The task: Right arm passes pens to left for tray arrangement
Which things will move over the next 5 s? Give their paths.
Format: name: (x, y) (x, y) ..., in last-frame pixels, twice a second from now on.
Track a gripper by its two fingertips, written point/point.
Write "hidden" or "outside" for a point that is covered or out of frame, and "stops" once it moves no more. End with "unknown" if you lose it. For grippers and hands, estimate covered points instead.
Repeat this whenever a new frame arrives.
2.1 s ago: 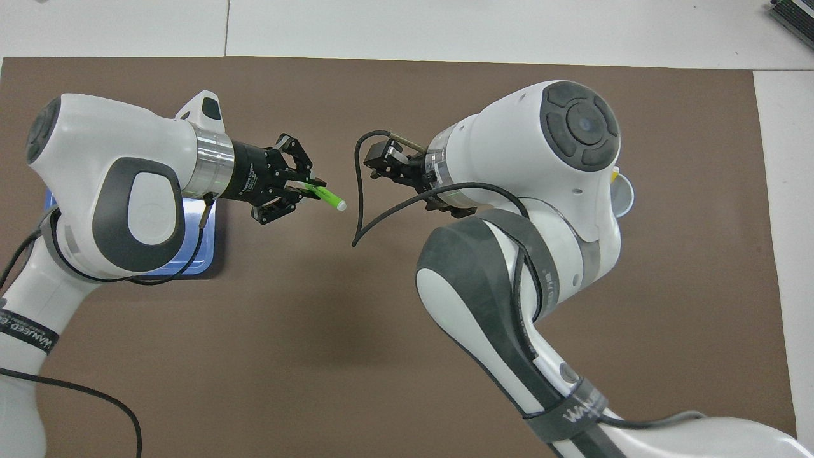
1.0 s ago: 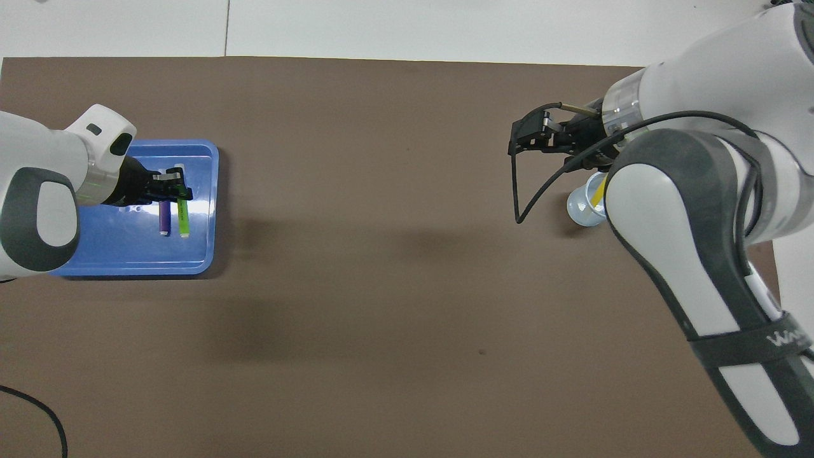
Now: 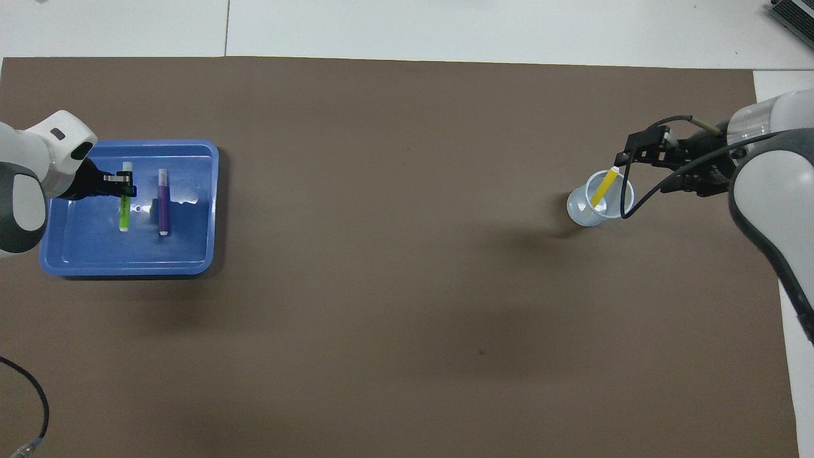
green pen: (125, 197) (132, 204) (137, 204) stops
yellow pen: (602, 191) (602, 191) (602, 191) (602, 191) (602, 191) (602, 191) (601, 192) (600, 192) (601, 192) (607, 187) (624, 165)
robot's left gripper: (130, 190)/(122, 191) (138, 197)/(130, 198) (142, 197)/(134, 197) (144, 196)/(136, 196) (147, 196)/(133, 197) (147, 191)/(126, 192) (144, 167)/(99, 170) (116, 156)/(63, 155) (112, 160)/(54, 161) (153, 169)/(98, 183) (177, 181)/(131, 210)
robot's right gripper: (658, 186)/(615, 162) (671, 173)/(631, 147) (650, 181)/(609, 160) (652, 173)/(605, 161) (639, 172)/(602, 167) (630, 173)/(607, 170) (626, 171)/(604, 168) (622, 172)/(603, 169) (616, 172)/(608, 170) (623, 164)/(614, 163) (643, 140)/(634, 139)

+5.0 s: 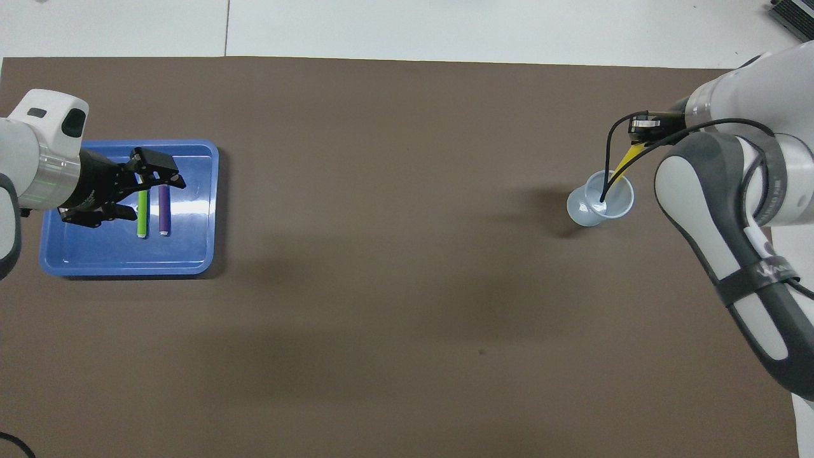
yellow pen: (625, 164) (642, 159) (590, 196) (510, 213) (427, 213) (381, 205) (378, 205) (377, 206) (375, 207) (374, 209) (348, 212)
robot's left gripper: (178, 181)/(132, 211) (192, 186)/(155, 227) (206, 184)/(177, 234) (226, 170)/(216, 231) (255, 166)/(252, 228) (318, 163)/(325, 226) (335, 167)/(343, 228) (354, 171)/(363, 230) (362, 186)/(368, 232) (366, 204)/(368, 216) (354, 205)/(353, 217)
robot's right gripper: (644, 140)/(634, 139) (663, 133)/(653, 132) (621, 165)/(611, 162) (546, 194)/(539, 185) (471, 209)/(466, 197) (421, 206)/(419, 193) (422, 206)/(420, 193) (420, 210)/(419, 197) (415, 208)/(414, 195) (414, 211)/(412, 198) (418, 221)/(412, 188)

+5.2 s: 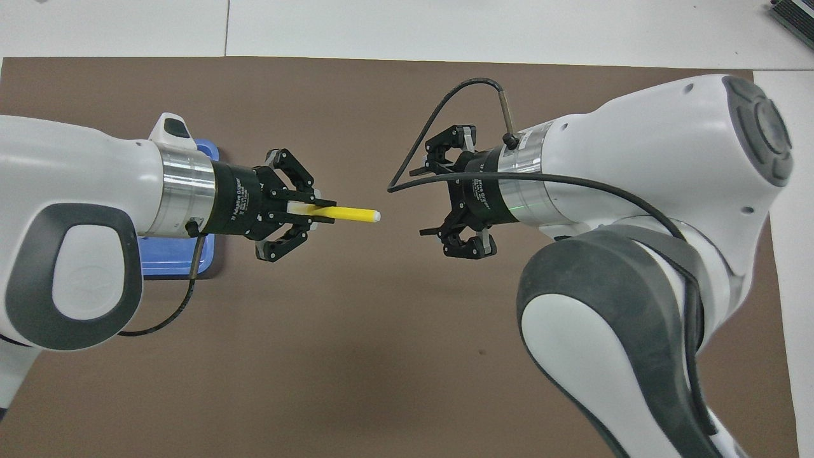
yellow pen: (336, 212) (283, 237) (227, 255) (181, 258) (140, 247) (95, 232) (66, 203) (82, 198) (108, 198) stops
robot's left gripper: (332, 204)/(330, 216) (278, 222)/(274, 232) (227, 236)/(220, 242) (179, 244)/(171, 247) (145, 244)/(137, 246) (104, 226)/(94, 227) (65, 195)/(55, 196) (78, 185)/(69, 185) (115, 193)/(106, 193) (113, 196)/(103, 195) (119, 194)/(95, 194)
robot's right gripper: (424, 227)/(416, 178) (468, 242)/(448, 177) (569, 246)/(528, 194) (686, 221)/(631, 194) (753, 219)/(687, 203) (777, 216)/(709, 208) (775, 216)/(707, 208) (774, 216)/(705, 209) (784, 217)/(715, 208) outside/(750, 219) (810, 234)/(737, 225)

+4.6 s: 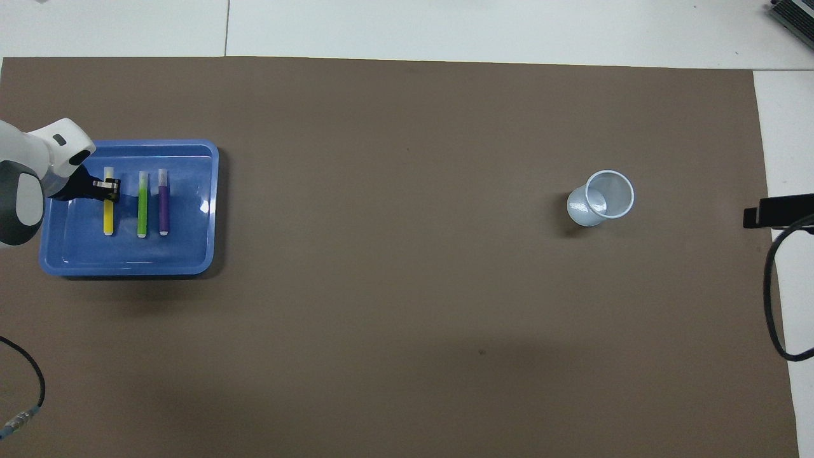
robot's left gripper: (113, 196)/(103, 196) (120, 194)/(93, 194) (114, 177)/(67, 177) (56, 145)/outside (83, 137)/(26, 142) (95, 157)/(36, 159) (91, 191)/(30, 193) (73, 200)/(11, 204) (65, 230)/outside (57, 231)/outside (30, 233)/outside
robot's right gripper: outside/(750, 219) (801, 233)/(729, 225) (775, 234)/(707, 227) (776, 235)/(708, 228) (768, 240)/(702, 233) (752, 243)/(688, 236) stops

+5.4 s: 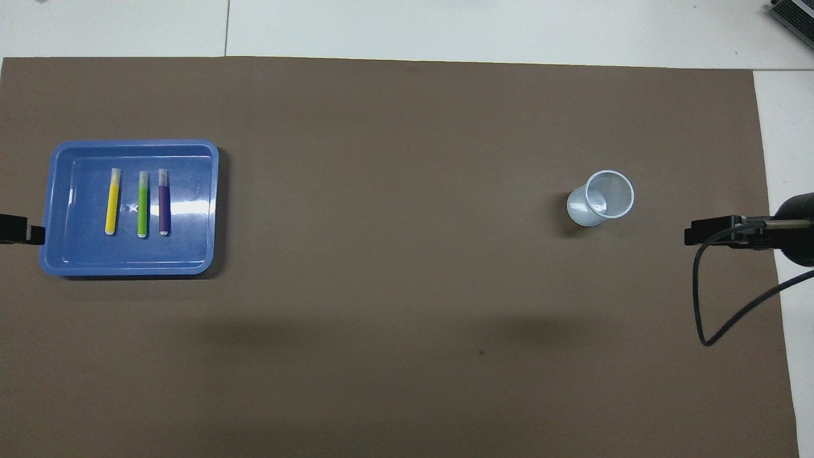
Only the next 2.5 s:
robot's left gripper: (34, 235)/outside (35, 240)/outside (47, 245)/outside (39, 247)/outside stops

